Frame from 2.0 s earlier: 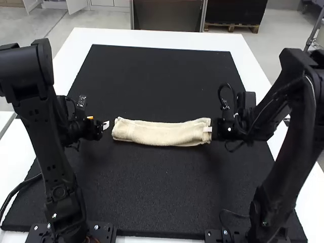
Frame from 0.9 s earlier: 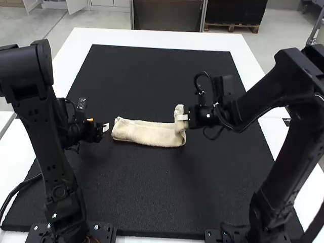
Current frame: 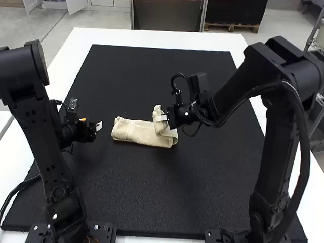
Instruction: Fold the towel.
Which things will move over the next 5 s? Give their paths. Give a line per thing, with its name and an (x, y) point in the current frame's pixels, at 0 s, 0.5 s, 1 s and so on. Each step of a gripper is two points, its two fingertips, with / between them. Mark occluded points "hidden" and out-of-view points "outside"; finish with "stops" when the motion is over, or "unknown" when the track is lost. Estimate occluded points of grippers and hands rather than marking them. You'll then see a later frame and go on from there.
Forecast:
cream towel: (147, 130) (144, 130) (142, 129) (140, 129) (138, 129) (137, 128) (136, 128) stops
robot's right gripper: (157, 116)/(157, 116) (148, 111)/(148, 111) (142, 109)/(142, 109) (136, 110)/(136, 110) (132, 112)/(132, 112) (129, 110)/(129, 110) (127, 109)/(127, 108) (123, 113)/(131, 106) (125, 111)/(129, 108) (124, 110)/(124, 110) (121, 117)/(121, 117)

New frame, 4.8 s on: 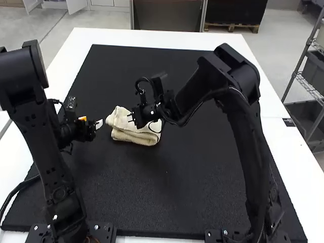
robot's left gripper: (86, 120)/(101, 120) (86, 120)/(101, 120) (86, 119)/(101, 120) (86, 119)/(101, 120) (86, 120)/(102, 120) (87, 121)/(102, 121) (87, 121)/(102, 121) (87, 120)/(102, 121) (87, 120)/(102, 121) (84, 106)/(100, 108) (92, 73)/(109, 78)
robot's right gripper: (122, 117)/(122, 117) (121, 118)/(121, 118) (122, 127)/(122, 127) (123, 130)/(123, 130) (119, 117)/(119, 116) (117, 110)/(117, 110) (119, 120)/(119, 120) (120, 122)/(120, 122) (118, 98)/(118, 98) (141, 53)/(141, 53) (187, 21)/(187, 21)

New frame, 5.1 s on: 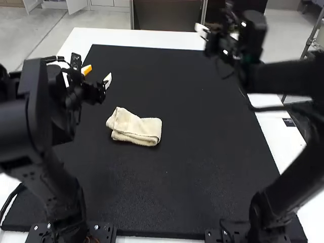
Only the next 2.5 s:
robot's left gripper: (91, 69)/(109, 74) (81, 65)/(103, 70) (75, 66)/(101, 73) (69, 68)/(98, 75) (67, 81)/(95, 86) (72, 103)/(98, 112)
robot's right gripper: (198, 24)/(198, 24) (231, 46)/(231, 46) (231, 68)/(247, 61) (238, 81)/(263, 69) (244, 92)/(272, 82) (235, 122)/(258, 111)

